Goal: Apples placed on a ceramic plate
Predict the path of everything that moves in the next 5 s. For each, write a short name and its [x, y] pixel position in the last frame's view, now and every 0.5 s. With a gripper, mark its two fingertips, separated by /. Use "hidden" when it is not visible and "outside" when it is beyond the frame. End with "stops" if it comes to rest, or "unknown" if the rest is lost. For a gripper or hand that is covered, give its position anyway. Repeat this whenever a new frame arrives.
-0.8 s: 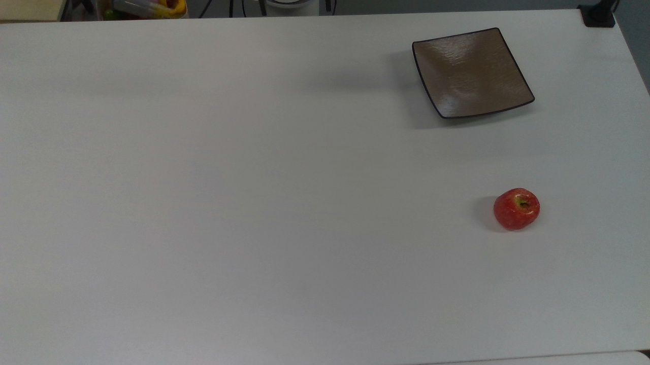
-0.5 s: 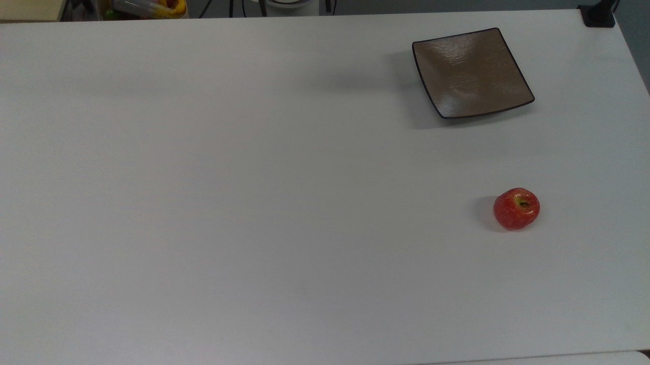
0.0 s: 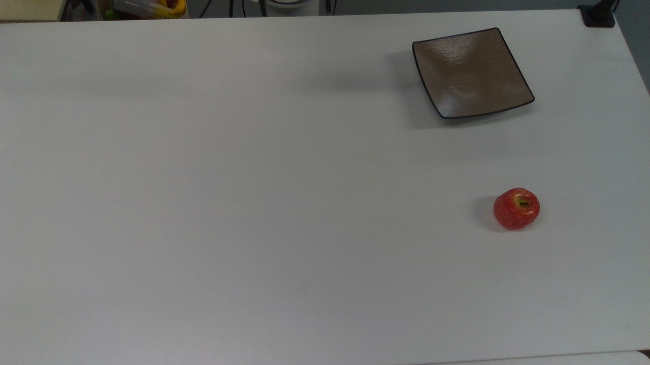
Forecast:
red apple: [517, 209] [517, 209] [517, 209] [517, 209] [517, 209] [517, 209] [517, 209] [517, 209] [518, 208] [531, 199] [535, 129]
gripper: [268, 15]/[326, 11] [287, 30]/[344, 25] [381, 71]/[441, 60] [459, 140]/[514, 130] [488, 171]/[538, 160] [498, 200]/[543, 187] [501, 208]/[543, 194] [497, 210]/[538, 198] [507, 210]/[536, 200] [516, 205]/[548, 196] [519, 136]/[560, 129]

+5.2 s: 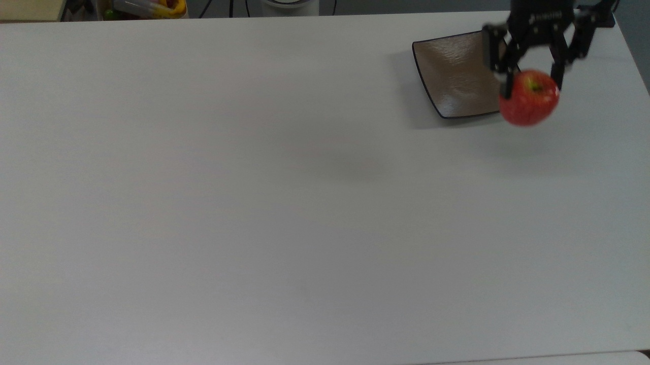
red apple: [529, 97] [493, 16] [479, 19] [475, 46] [470, 69] [466, 71] stops
gripper: [508, 96]/[551, 90] [471, 8]/outside [464, 19]/[494, 8] [463, 50]/[489, 39] [460, 74]/[484, 62] [457, 78]/[484, 65] [457, 75]/[492, 59] [457, 31]/[498, 18] outside outside outside

